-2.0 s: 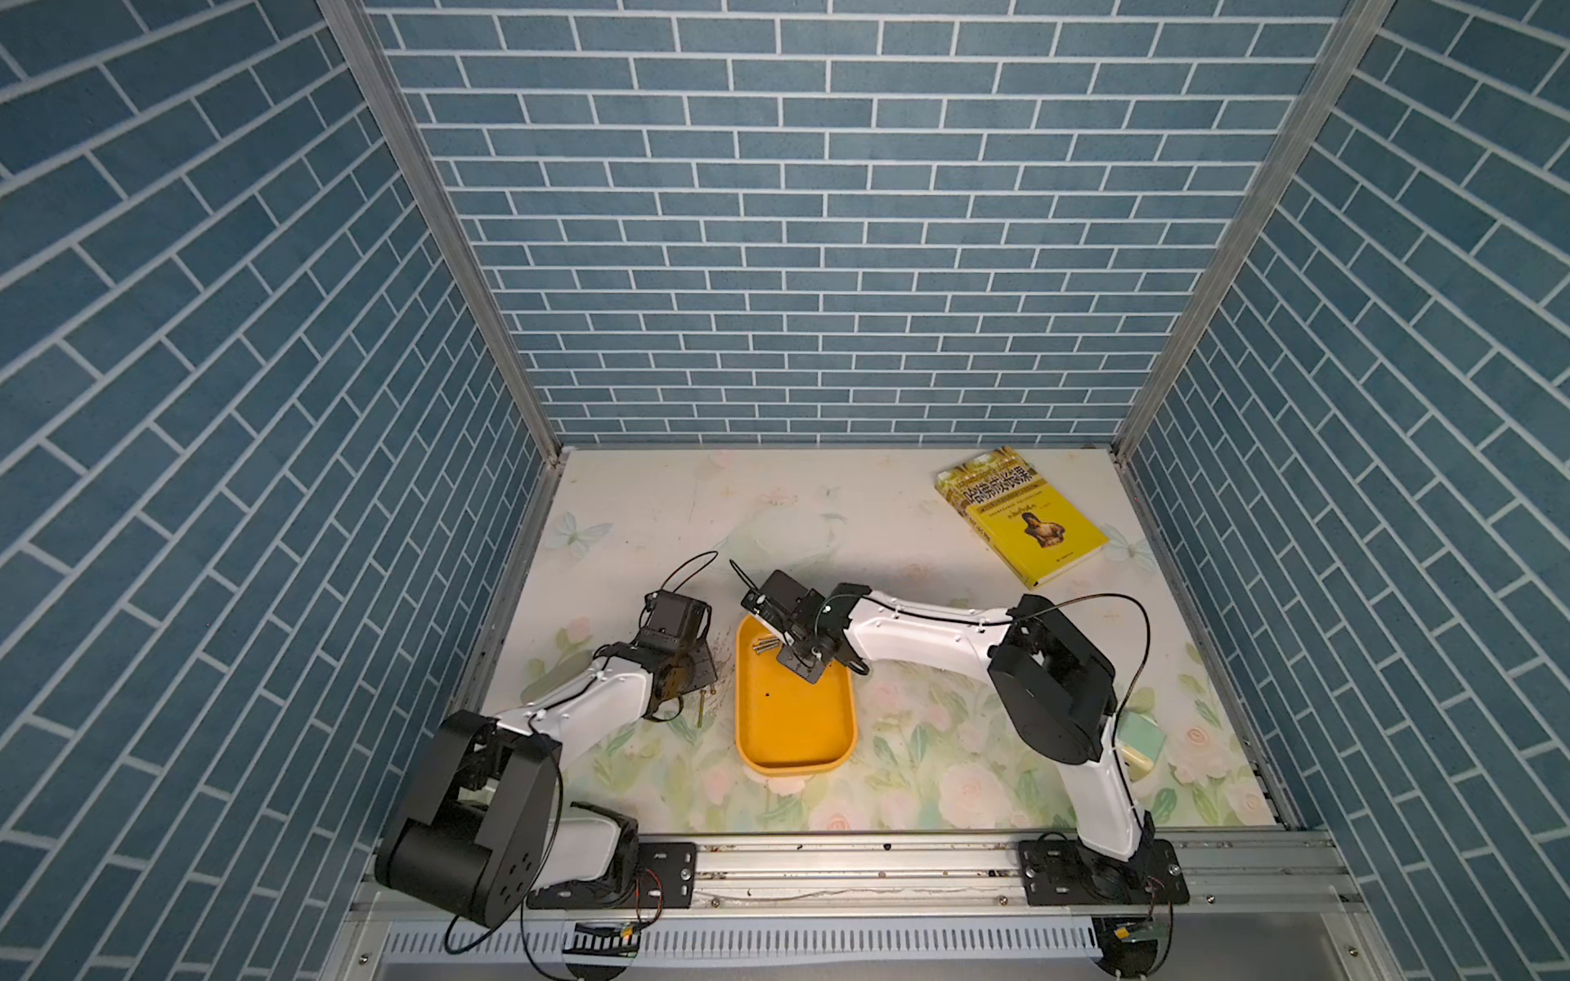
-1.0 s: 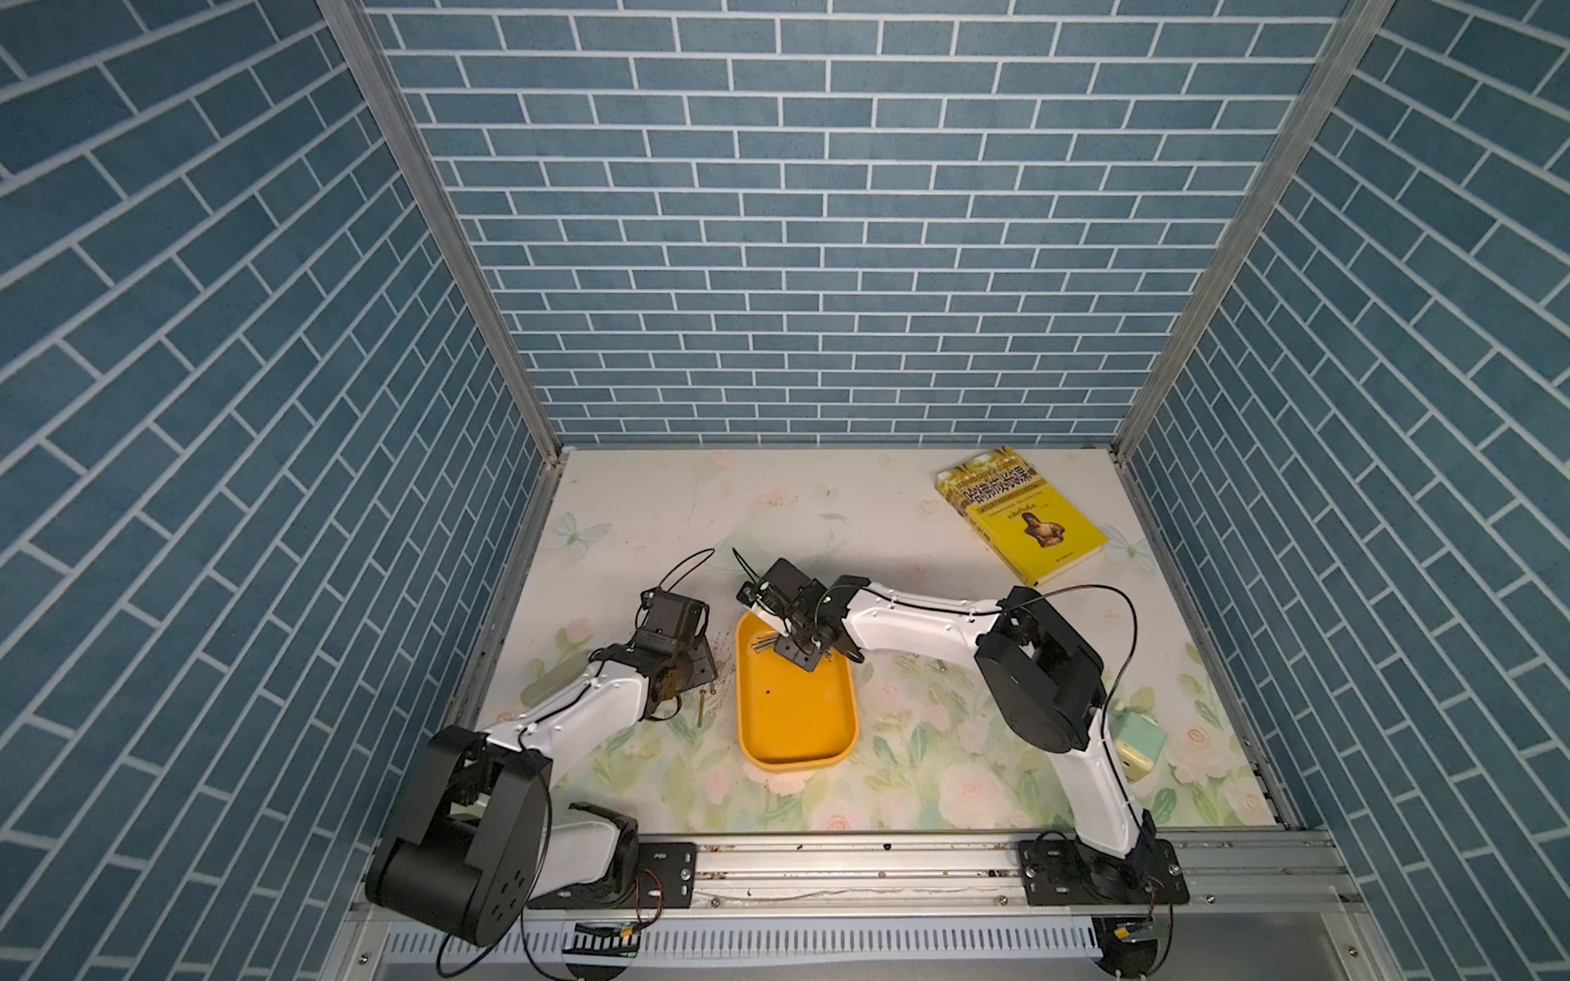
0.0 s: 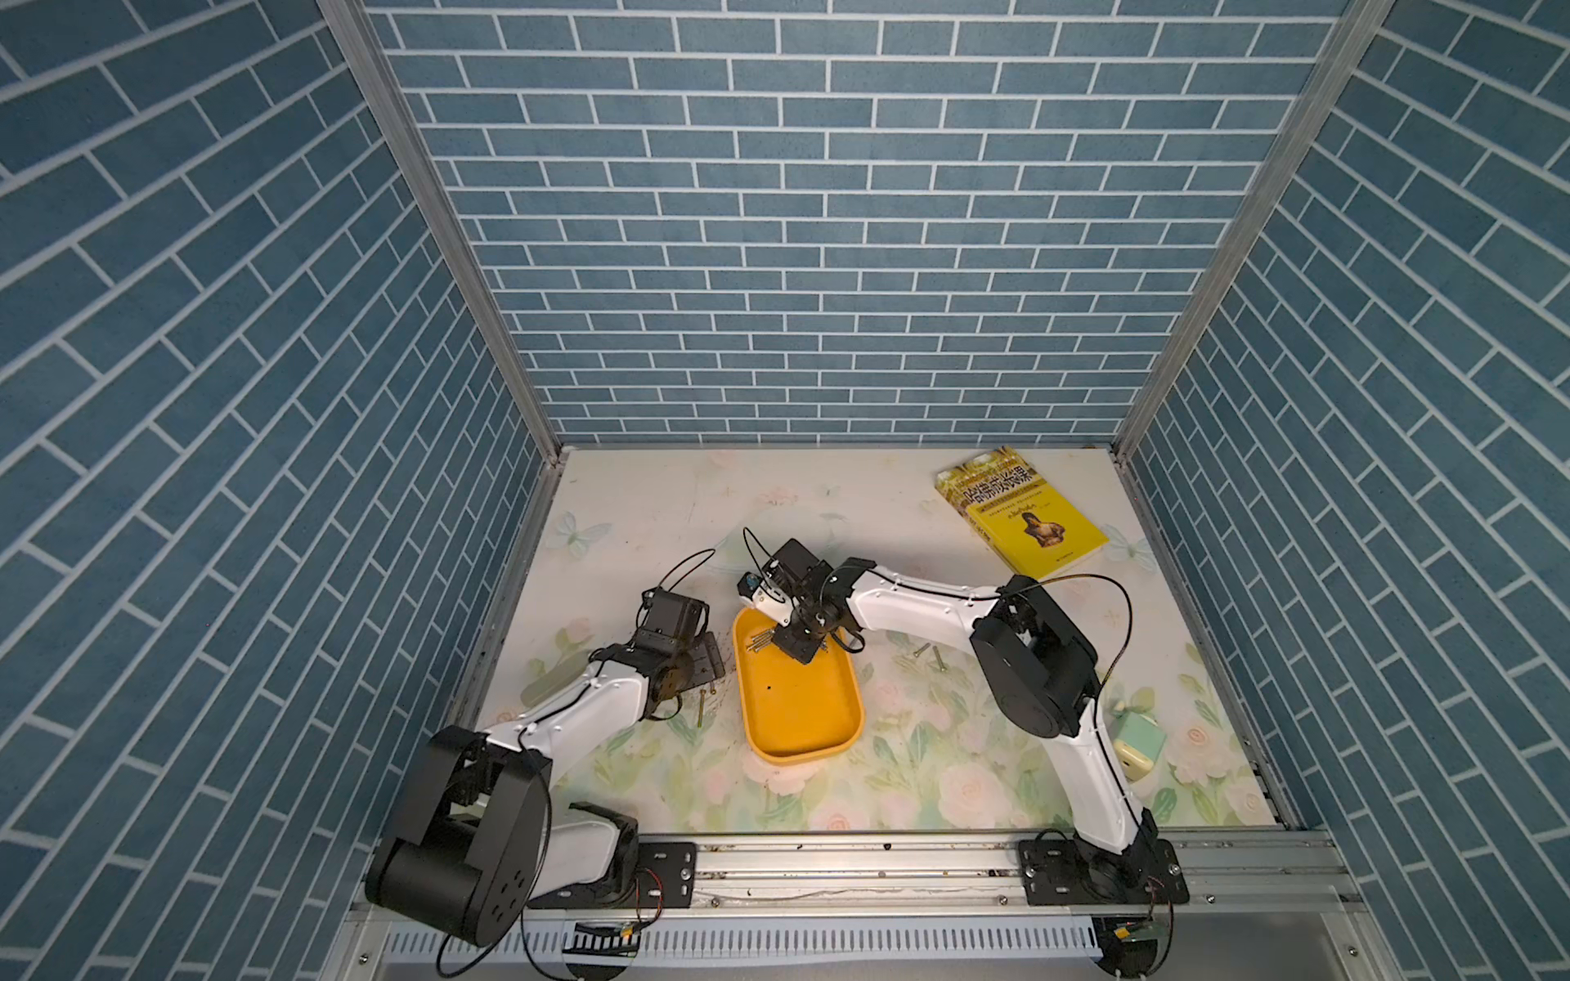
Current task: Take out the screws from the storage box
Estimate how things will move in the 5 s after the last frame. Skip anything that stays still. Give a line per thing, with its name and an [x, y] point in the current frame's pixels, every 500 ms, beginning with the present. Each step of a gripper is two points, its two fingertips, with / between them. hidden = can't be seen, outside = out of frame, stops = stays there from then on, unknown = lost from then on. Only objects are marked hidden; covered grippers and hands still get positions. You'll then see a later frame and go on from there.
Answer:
robot's left gripper: [666, 673]/[712, 657] [661, 665]/[718, 645] [669, 646]/[718, 629] [725, 596]/[774, 590] [751, 592]/[798, 592] [762, 612]/[807, 618] [761, 627]/[807, 636] [768, 633]/[808, 644] [766, 643]/[801, 654] stops
robot's right gripper: [786, 644]/[789, 639] [788, 646]/[789, 644] [796, 630]/[798, 627] [857, 607]/[860, 604] [913, 612]/[916, 610] [927, 616]/[930, 614] [928, 621]/[931, 620] [926, 621]/[935, 618] [929, 606]/[947, 599] stops

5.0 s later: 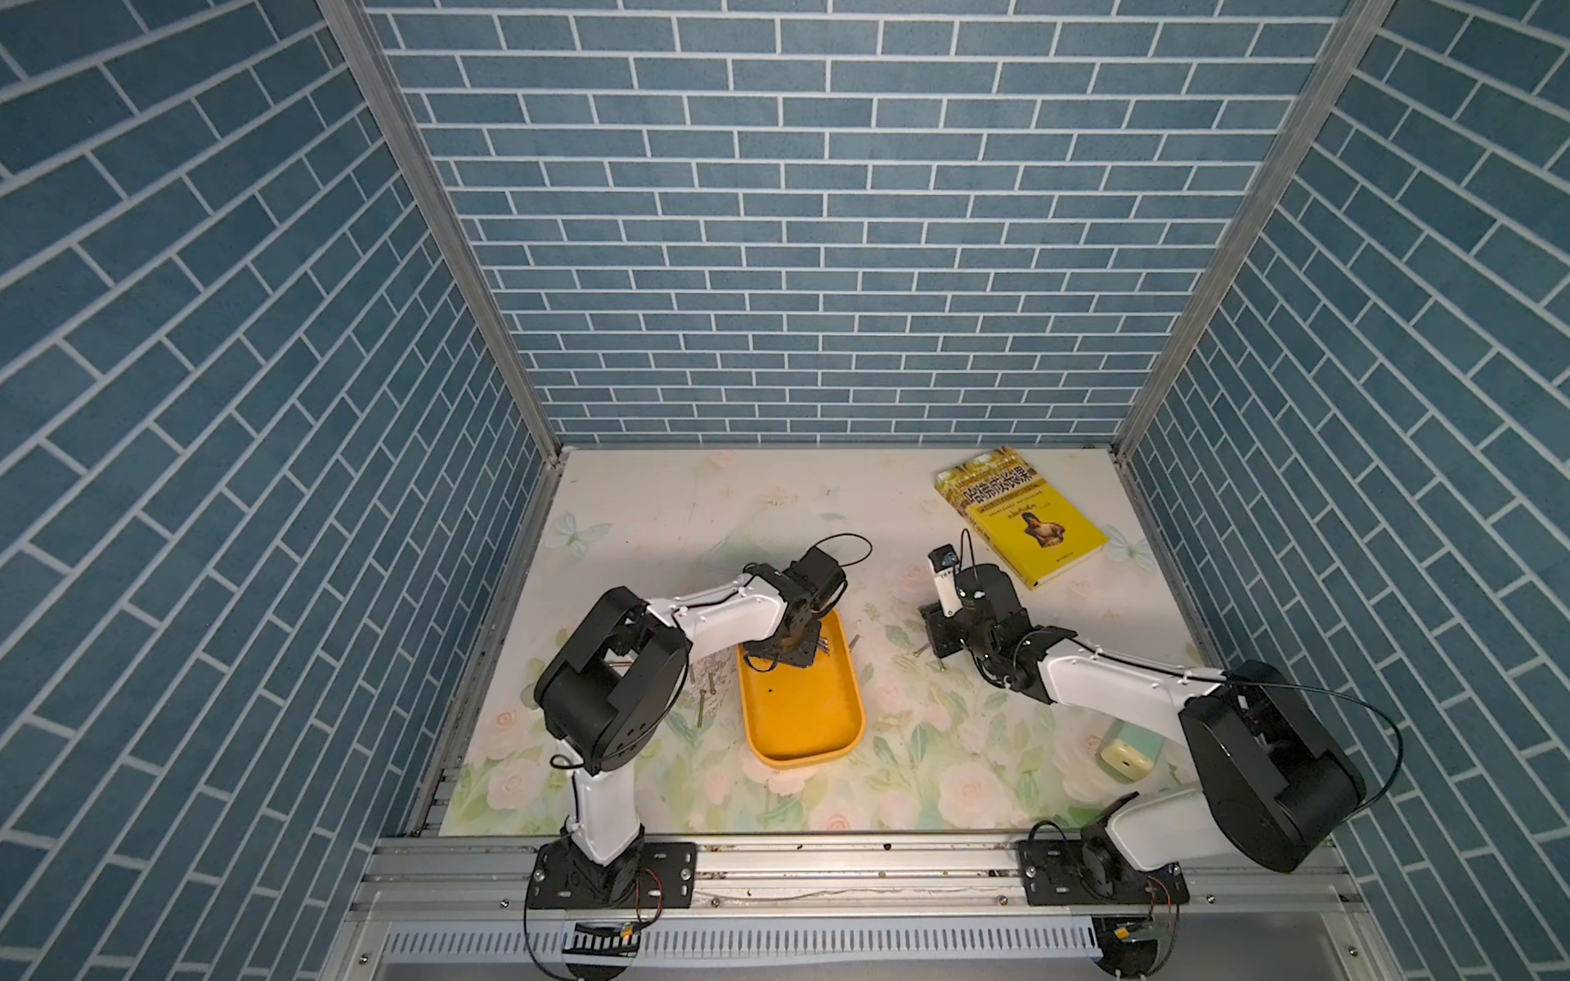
robot's left gripper: [770, 647]/[795, 653] [780, 656]/[787, 658] [784, 658]/[787, 658] [793, 615]/[796, 616] [708, 597]/[712, 596] [667, 652]/[670, 650] [659, 678]/[662, 676] [668, 678]/[677, 672] [660, 679]/[685, 661] [649, 664]/[677, 645] [641, 657]/[671, 638]
robot's right gripper: [924, 610]/[941, 604] [921, 614]/[938, 607] [920, 615]/[937, 608] [926, 599]/[945, 591] [904, 587]/[928, 573] [819, 611]/[835, 584] [783, 645]/[790, 614] [768, 654]/[774, 622] [766, 661]/[771, 630] [760, 657]/[764, 633] [763, 648]/[763, 647]

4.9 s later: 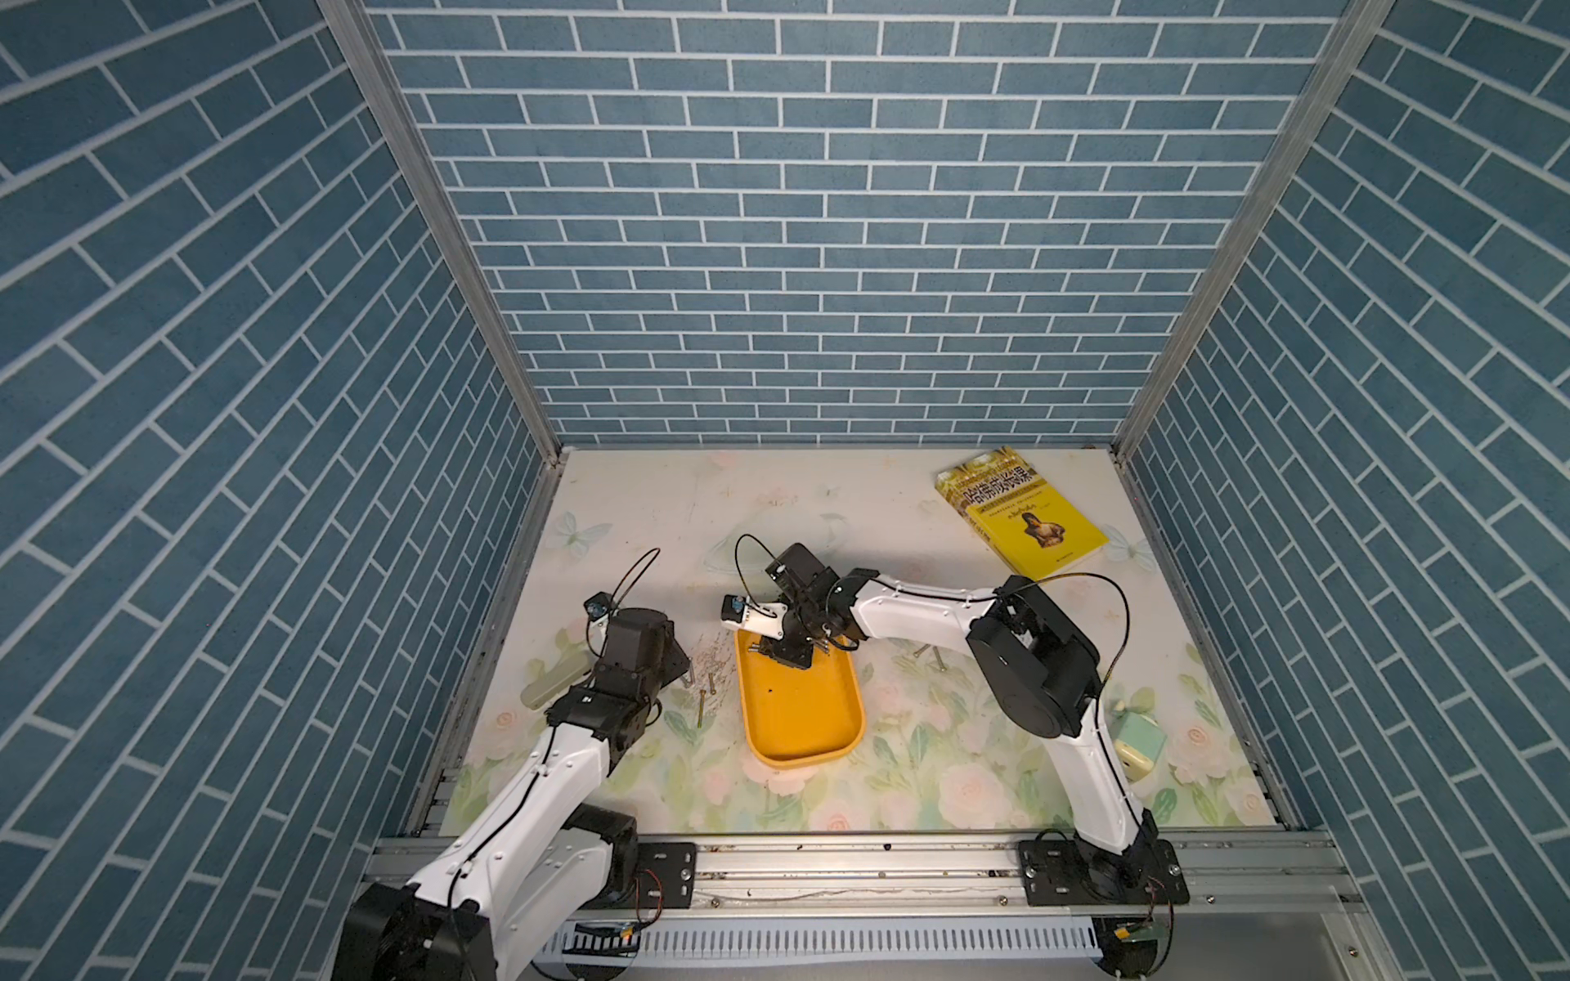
robot's left gripper: [642, 656]/[672, 637] [641, 658]/[670, 639] [641, 658]/[670, 640] [641, 660]/[671, 641] [636, 662]/[678, 636] [635, 653]/[681, 626] [638, 621]/[685, 599] [653, 599]/[702, 581] [723, 578]/[772, 573] [740, 585]/[788, 586] [761, 608]/[800, 617]
robot's right gripper: [763, 652]/[763, 647] [771, 658]/[772, 654] [769, 660]/[771, 644] [759, 656]/[763, 637] [760, 653]/[761, 648] [762, 654]/[763, 652] [766, 631]/[767, 628] [830, 597]/[830, 595] [899, 605]/[901, 604] [918, 613]/[920, 612] [918, 619]/[920, 618]

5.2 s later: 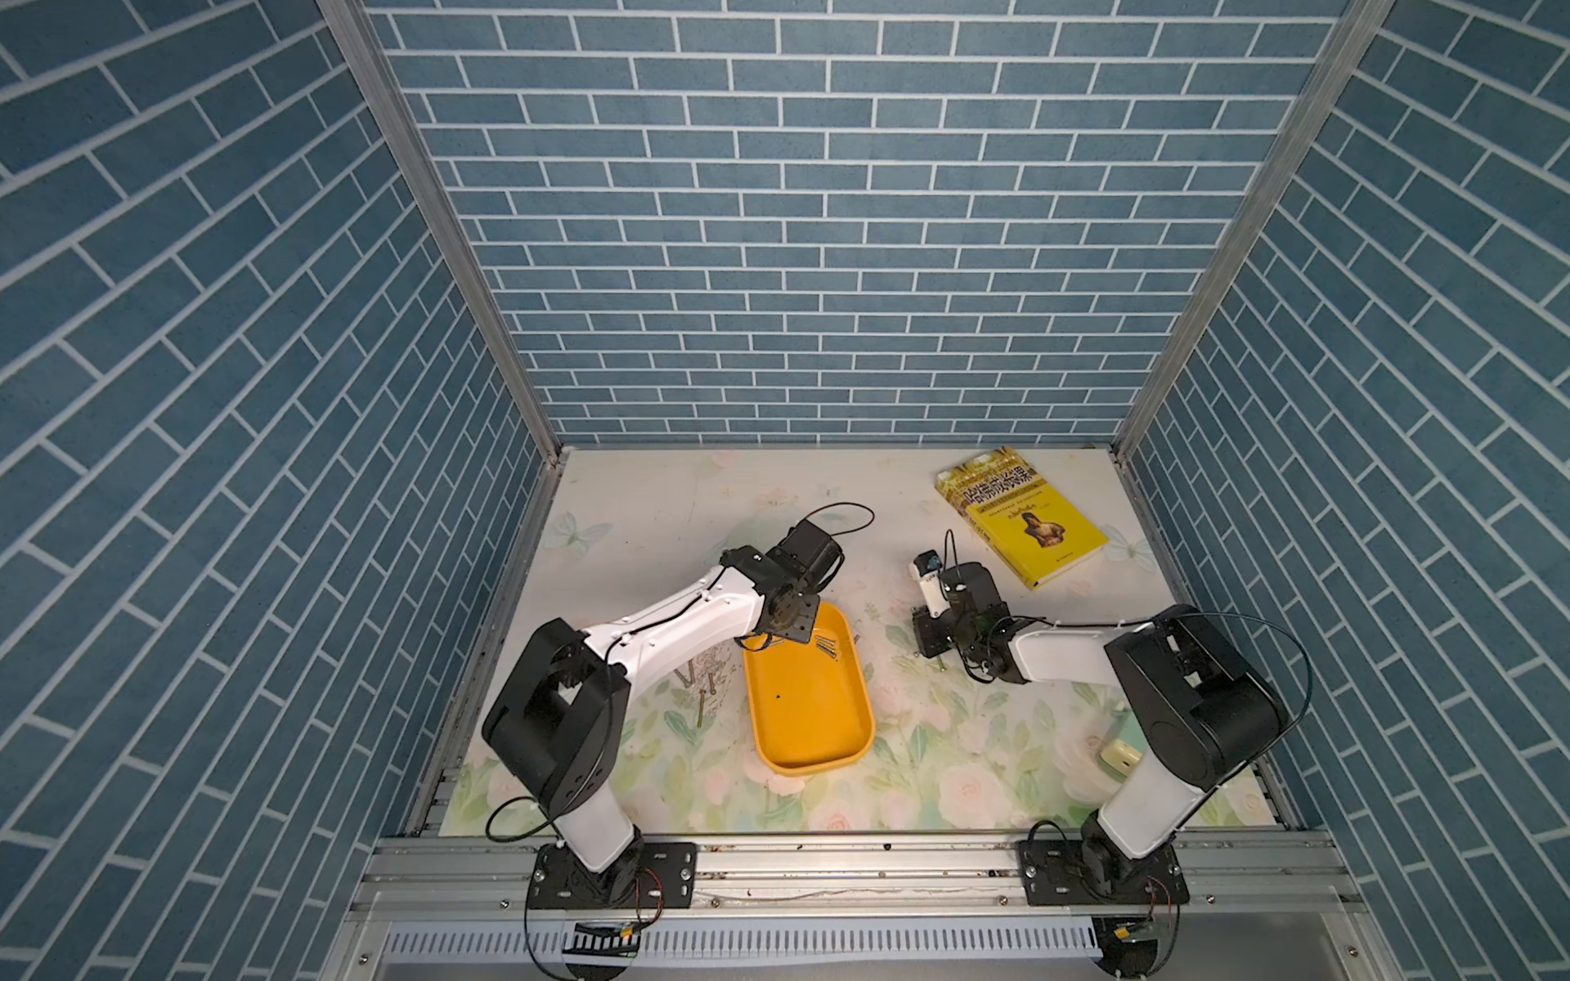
robot's left gripper: [765, 612]/[800, 622] [771, 633]/[804, 646] [770, 632]/[801, 645] [772, 637]/[801, 649] [773, 636]/[799, 646] [767, 643]/[792, 651] [772, 651]/[789, 656] [770, 657]/[794, 663] [780, 668]/[789, 671] [786, 661]/[788, 662] [786, 611]/[789, 611]
robot's right gripper: [916, 617]/[918, 616] [915, 615]/[917, 614] [909, 622]/[925, 616] [906, 621]/[923, 614] [904, 625]/[920, 617] [900, 623]/[916, 616] [897, 626]/[913, 619] [893, 624]/[910, 616] [892, 626]/[912, 617] [895, 622]/[918, 609] [880, 595]/[902, 579]

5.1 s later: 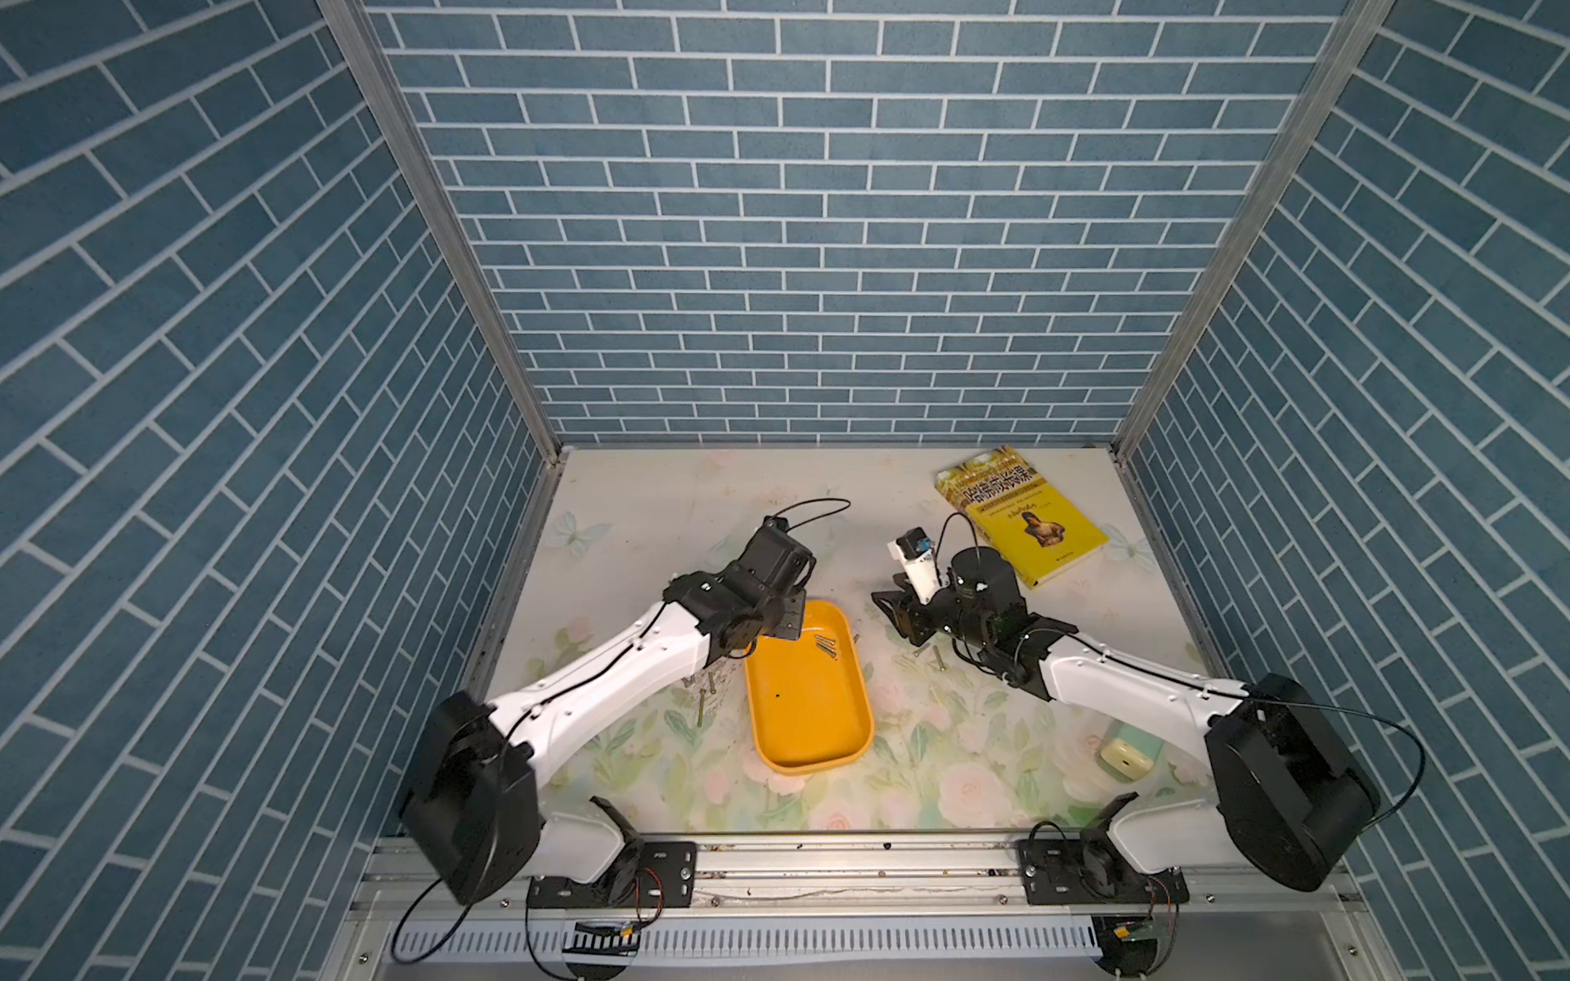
robot's left gripper: [778, 603]/[781, 604] [690, 623]/[693, 623] [671, 666]/[673, 665] [670, 671]/[678, 668] [667, 675]/[686, 667] [670, 677]/[689, 669] [675, 677]/[693, 669] stops
robot's right gripper: [873, 597]/[894, 580] [816, 623]/[833, 602] [814, 650]/[829, 630] [815, 650]/[829, 631] [823, 655]/[832, 643] [823, 653]/[832, 642] [828, 659]/[844, 642] [817, 664]/[837, 646] [822, 651]/[850, 625] [822, 660]/[845, 640] [829, 668]/[851, 649]

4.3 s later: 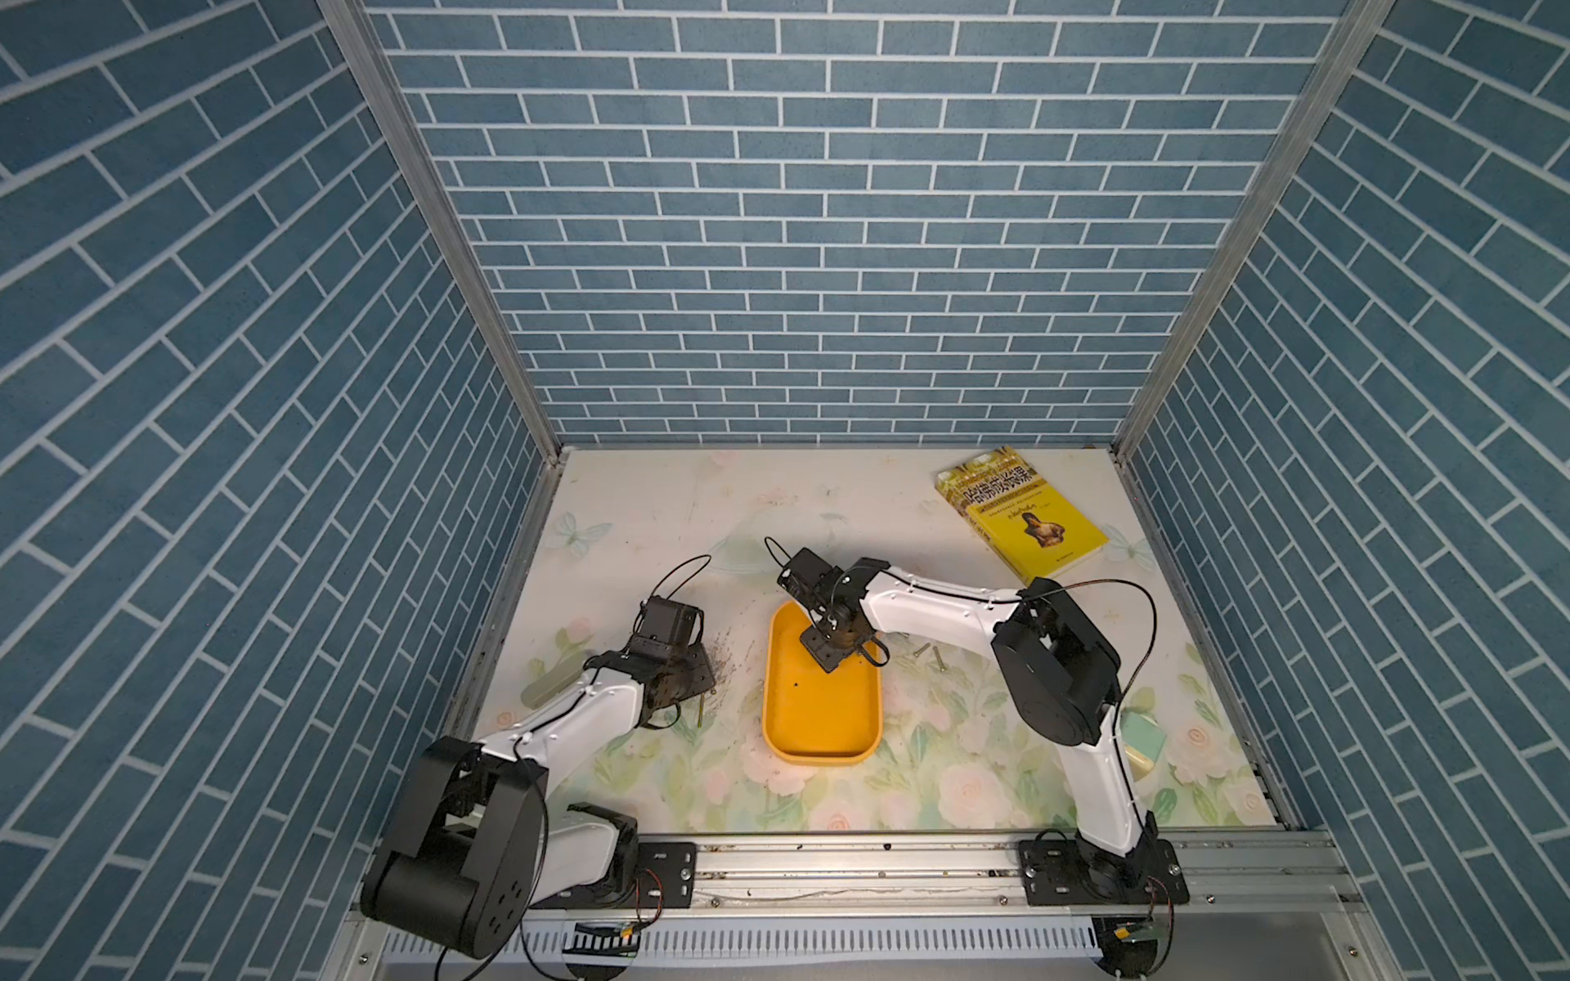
robot's right gripper: [822, 657]/[848, 634] [829, 673]/[851, 655] [838, 667]/[858, 650] [841, 672]/[853, 662] [845, 659]/[858, 648] [854, 665]/[863, 658] [849, 663]/[852, 661] [815, 619]/[818, 617] [802, 614]/[803, 612] stops

